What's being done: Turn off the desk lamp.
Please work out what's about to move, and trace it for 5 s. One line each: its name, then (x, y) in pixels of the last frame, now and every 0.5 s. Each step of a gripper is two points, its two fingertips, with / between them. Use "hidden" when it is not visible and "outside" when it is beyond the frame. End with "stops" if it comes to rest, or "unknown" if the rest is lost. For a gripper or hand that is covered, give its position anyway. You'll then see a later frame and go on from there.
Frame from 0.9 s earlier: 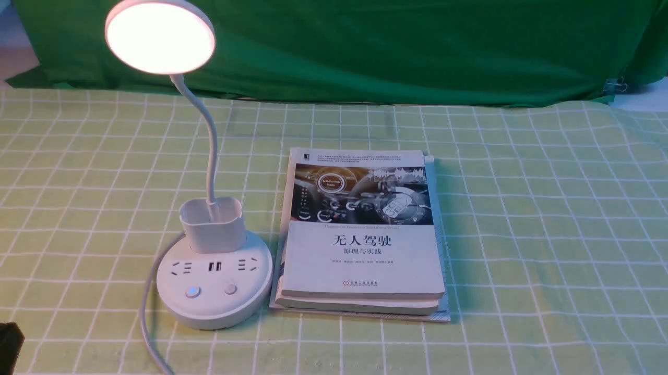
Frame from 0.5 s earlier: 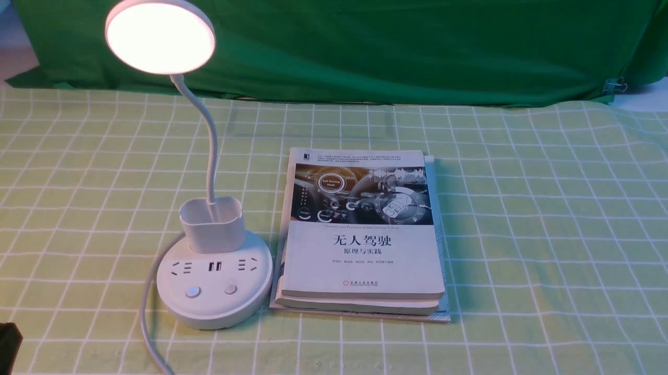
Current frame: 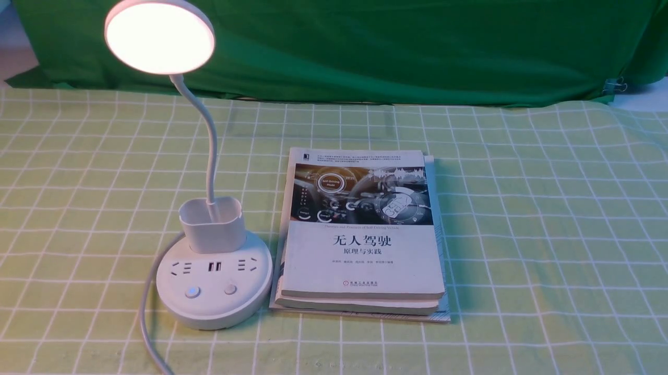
robot's left gripper: outside (41, 275)/(41, 274) (185, 312)/(185, 312) (231, 278)/(231, 278) (233, 292)/(233, 292) (232, 278)/(232, 278) (235, 294)/(235, 294) (231, 278)/(231, 278) (230, 294)/(231, 294) (201, 279)/(201, 279) (142, 270)/(142, 270)

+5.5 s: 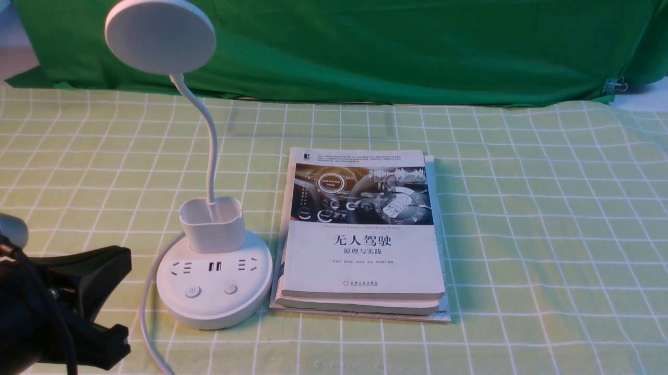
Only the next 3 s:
robot's left gripper: (119, 260)/(119, 260) (79, 235)/(79, 235) outside outside stops

